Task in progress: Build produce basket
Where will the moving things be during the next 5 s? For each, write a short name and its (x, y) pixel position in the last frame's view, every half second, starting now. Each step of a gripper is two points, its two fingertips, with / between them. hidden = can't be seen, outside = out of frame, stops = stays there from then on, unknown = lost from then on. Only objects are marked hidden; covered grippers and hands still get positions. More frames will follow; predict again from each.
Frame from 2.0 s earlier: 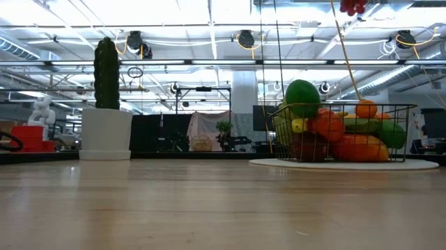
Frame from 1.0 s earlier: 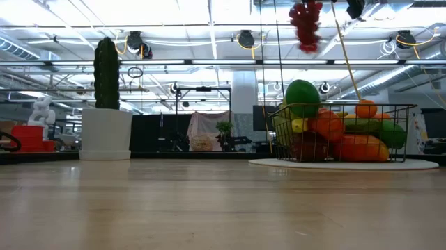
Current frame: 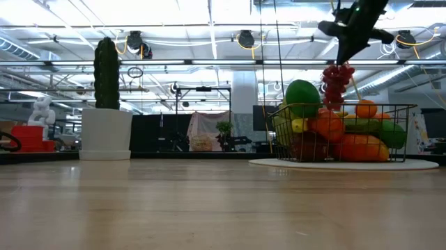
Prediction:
red grape bunch: (336, 85) (331, 97) (330, 99) (333, 104) (335, 108) (337, 112) stops
robot's left gripper: outside outside outside outside outside outside outside (162, 22)/(162, 22) (151, 44)/(151, 43) (152, 45)/(151, 45) (139, 46)/(139, 46)
robot's right gripper: (339, 62)/(339, 62) (328, 75)/(328, 75) (324, 82)/(324, 82) (335, 79)/(339, 81) (313, 44)/(321, 53) outside (304, 1)/(304, 1) (328, 29)/(328, 29) (341, 41)/(341, 41) (348, 41)/(348, 41) (354, 66)/(354, 66)

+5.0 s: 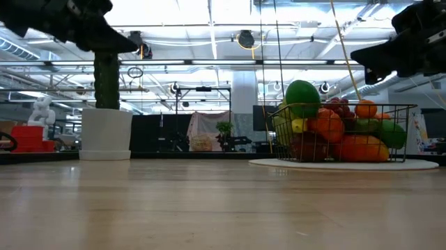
robot's left gripper: (139, 46)/(139, 46) (128, 70)/(128, 70) (120, 78)/(120, 78) (111, 63)/(111, 63) stops

